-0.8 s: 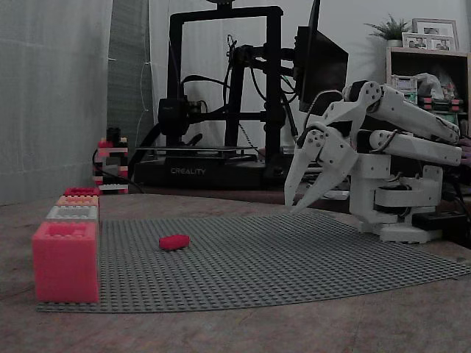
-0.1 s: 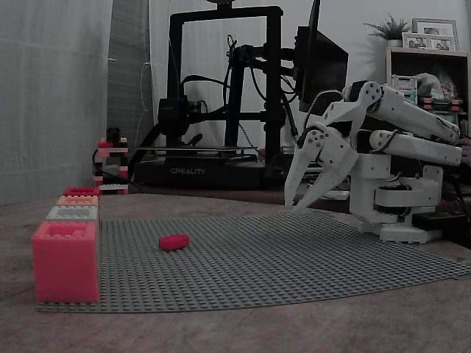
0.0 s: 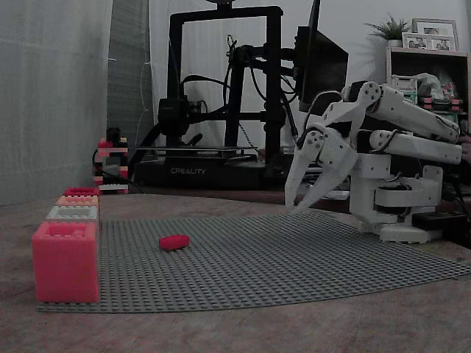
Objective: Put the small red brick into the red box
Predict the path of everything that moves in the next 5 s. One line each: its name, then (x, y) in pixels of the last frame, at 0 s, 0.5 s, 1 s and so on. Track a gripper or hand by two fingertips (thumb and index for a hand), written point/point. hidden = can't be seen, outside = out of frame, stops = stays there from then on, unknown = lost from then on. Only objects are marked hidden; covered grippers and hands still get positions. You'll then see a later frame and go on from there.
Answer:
small red brick: (174, 242) (174, 242) (174, 242) (174, 242) (174, 242) (172, 242) (170, 241) (133, 200) (101, 168) (88, 176) hidden
human hand: outside (453, 134)/(453, 121) (438, 114)/(438, 107) (434, 113)/(435, 106) (429, 113)/(431, 105) (428, 113)/(431, 105) (427, 113)/(431, 105) (421, 115)/(426, 107) (416, 117)/(421, 108) stops
gripper: (291, 212)/(291, 212) (270, 198)/(270, 198) (217, 204)/(209, 202) (192, 224)/(177, 218) (190, 239)/(175, 235) (184, 247)/(170, 243) (180, 249)/(172, 246) (136, 195)/(130, 191) (101, 177)/(97, 172) (89, 184)/(85, 179) (86, 184)/(79, 170)

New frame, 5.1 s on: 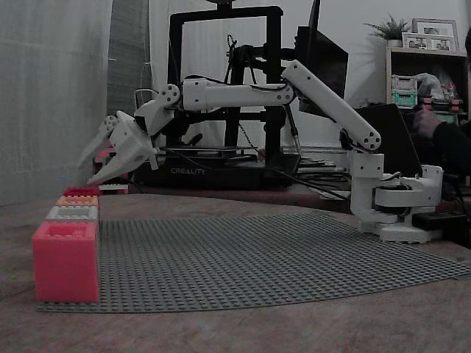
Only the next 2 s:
human hand: (415, 118)/(422, 109) (446, 119)/(449, 110) (464, 143)/(461, 134) outside outside
gripper: (87, 183)/(81, 172) (143, 148)/(143, 148) (280, 209)/(280, 209) (290, 210)/(290, 210) (290, 210)/(290, 210)

